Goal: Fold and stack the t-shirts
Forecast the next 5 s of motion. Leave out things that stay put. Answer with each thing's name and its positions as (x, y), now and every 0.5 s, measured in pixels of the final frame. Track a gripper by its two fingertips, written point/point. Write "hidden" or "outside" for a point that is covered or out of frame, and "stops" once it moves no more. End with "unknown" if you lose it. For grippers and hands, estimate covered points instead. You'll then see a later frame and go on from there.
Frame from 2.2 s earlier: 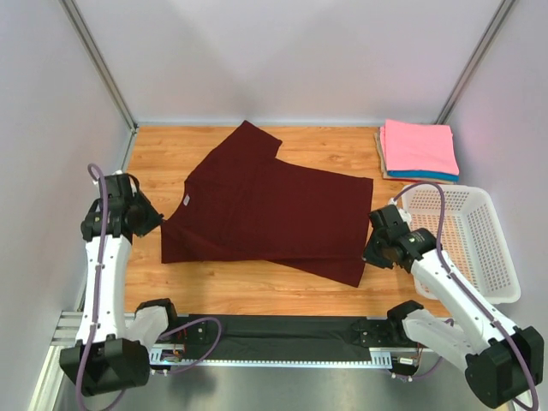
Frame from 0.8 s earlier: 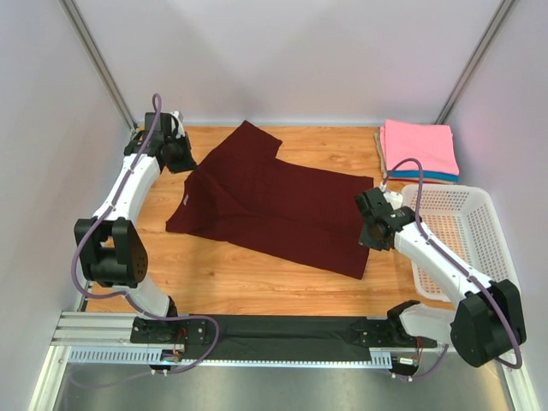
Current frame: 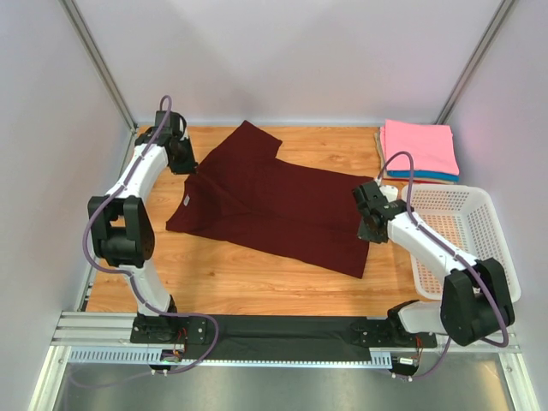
robot's left gripper: (194, 172)/(194, 171) (192, 192)/(197, 190) (189, 223)/(193, 221) (184, 215)/(187, 214) (175, 214)/(179, 212) (193, 207)/(200, 203) (214, 204)/(223, 197) (218, 205)/(226, 198) (228, 192)/(235, 186) (243, 178)/(250, 173) (230, 190)/(238, 187)
robot's right gripper: (369, 238)/(371, 238) (354, 244)/(359, 246) (346, 260)/(350, 261) (348, 260)/(353, 261) (353, 259)/(358, 261) (354, 248)/(360, 249) (351, 244)/(358, 246) stops

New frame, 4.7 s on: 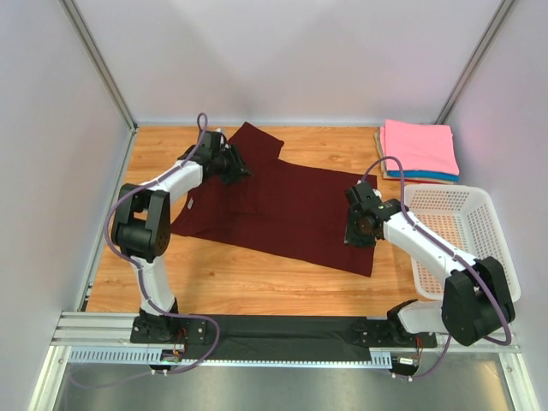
robot's left gripper: (243, 178)/(251, 173) (228, 204)/(235, 201) (228, 211)/(233, 208) (229, 209)/(233, 207) (232, 204)/(232, 204) (246, 186)/(246, 186) (257, 186)/(257, 186) (232, 189)/(237, 187) (181, 238)/(187, 235) (174, 240)/(179, 237) (171, 228)/(175, 226)
robot's right gripper: (348, 244)/(354, 245) (347, 245)/(354, 246) (348, 245)/(354, 246) (348, 245)/(354, 246) (348, 245)/(354, 246) (348, 245)/(354, 246) (349, 245)/(355, 246) (341, 248)/(347, 249) (343, 262)/(349, 263) (346, 262)/(351, 263) (348, 263)/(353, 264)

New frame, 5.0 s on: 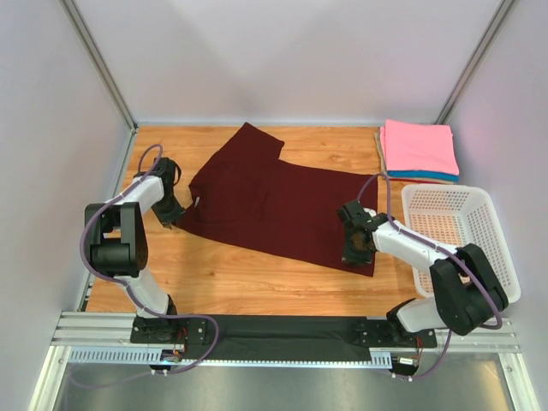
maroon t-shirt: (277, 205) (278, 205) (278, 205) (276, 207) (270, 217) stops
robot's left gripper: (171, 227)/(175, 225) (177, 215)/(181, 212) (193, 205)/(198, 203) (197, 221)/(201, 219) (190, 238)/(193, 236) (194, 183)/(203, 180) (203, 183)/(209, 182) (205, 186)/(211, 185) (209, 189)/(214, 189) (212, 187)/(215, 186) (215, 187)/(215, 187)
robot's right gripper: (348, 263)/(353, 264) (339, 252)/(345, 253) (327, 245)/(333, 246) (333, 259)/(339, 259) (331, 268)/(338, 268) (299, 215)/(305, 216) (264, 203)/(268, 204) (255, 208)/(259, 209) stops

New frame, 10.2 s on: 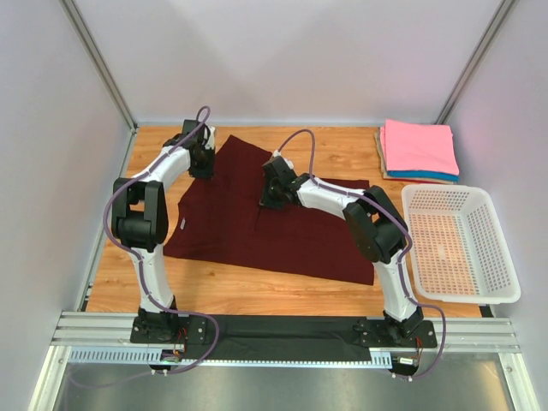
maroon t-shirt: (270, 218) (270, 218) (268, 219) (259, 222) stops
robot's left gripper: (210, 178)/(210, 178) (204, 187)/(204, 187) (189, 212)/(189, 212) (173, 224)/(176, 223) (190, 193)/(201, 190) (190, 219)/(217, 216) (183, 185)/(211, 178) (176, 159)/(197, 149) (189, 157)/(206, 149) (198, 147)/(211, 139) (208, 143)/(215, 138)
robot's right gripper: (261, 205)/(261, 205) (268, 205)/(272, 206) (294, 218)/(300, 218) (308, 217)/(314, 218) (321, 224)/(337, 225) (325, 227)/(355, 228) (335, 204)/(365, 208) (345, 176)/(368, 185) (337, 169)/(353, 174) (339, 170)/(354, 176) (336, 168)/(348, 174)

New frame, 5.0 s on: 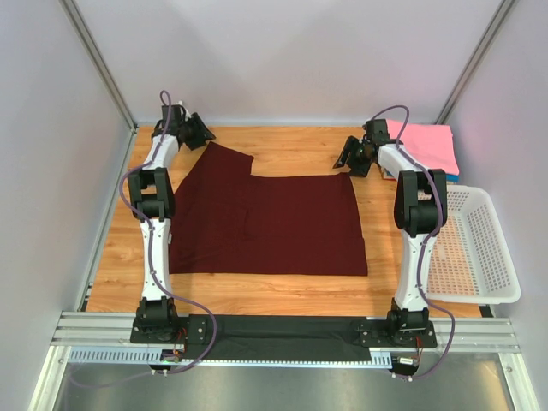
robot's left gripper: (208, 143)/(215, 137) (214, 143)/(214, 143) (215, 141)/(215, 141) (212, 144)/(218, 139) (210, 146)/(218, 142) (201, 146)/(212, 143) (202, 148)/(213, 145) (211, 149)/(211, 149) (206, 139)/(206, 139) (202, 150)/(202, 150) (193, 163)/(193, 163)
robot's right gripper: (336, 167)/(348, 174) (343, 170)/(355, 175) (348, 169)/(359, 173) (351, 173)/(356, 175) (353, 175)/(353, 175) (353, 175)/(353, 175) (352, 175)/(352, 175) (352, 175)/(352, 175) (353, 172)/(353, 172) (359, 174)/(359, 174) (366, 190)/(366, 190)

